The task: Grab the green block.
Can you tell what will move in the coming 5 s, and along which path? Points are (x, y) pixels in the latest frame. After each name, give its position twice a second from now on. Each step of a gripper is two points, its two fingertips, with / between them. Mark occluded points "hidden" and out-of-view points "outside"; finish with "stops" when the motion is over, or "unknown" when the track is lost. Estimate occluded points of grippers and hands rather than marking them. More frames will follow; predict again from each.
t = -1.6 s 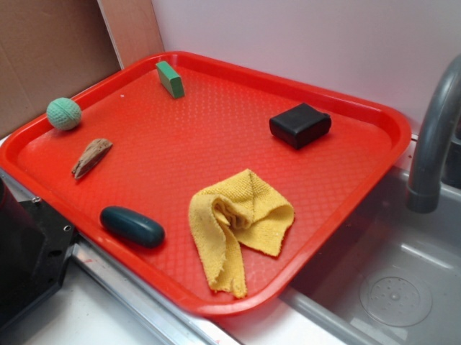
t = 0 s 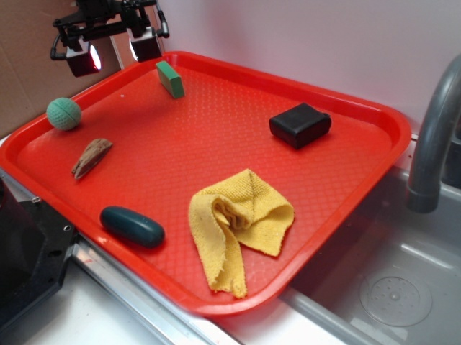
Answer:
green block: (170, 80) (170, 80) (170, 80) (170, 80) (170, 80) (168, 80) (166, 81) (164, 82) (155, 79) (137, 65) (92, 3)
robot's right gripper: (101, 69)/(149, 57) (101, 68)/(149, 56) (126, 63)/(174, 49) (136, 72)/(182, 58) (142, 73)/(186, 61) (139, 89)/(181, 80) (141, 87)/(177, 79) (147, 87)/(168, 83) (145, 89)/(167, 85) (136, 74)/(160, 69) outside

